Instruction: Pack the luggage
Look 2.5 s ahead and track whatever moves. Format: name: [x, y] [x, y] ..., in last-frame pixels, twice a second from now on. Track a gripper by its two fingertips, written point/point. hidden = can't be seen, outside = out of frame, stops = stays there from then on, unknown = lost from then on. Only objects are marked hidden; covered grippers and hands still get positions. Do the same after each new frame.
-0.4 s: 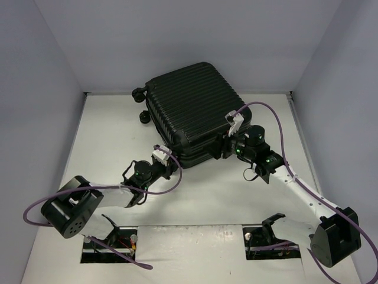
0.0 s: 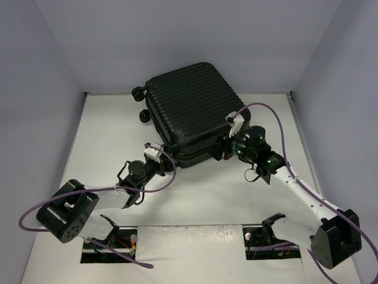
robot's left gripper: [168, 154]/[170, 155] [161, 149]/[163, 150] [148, 143]/[155, 144] [99, 129]/[121, 122] [77, 136]/[104, 128] [73, 140]/[102, 132]
robot's right gripper: [205, 149]/[211, 146] [206, 151]/[212, 147] [207, 151]/[220, 143] [228, 114]/[250, 110] [243, 107]/[269, 106] [250, 105]/[277, 105]

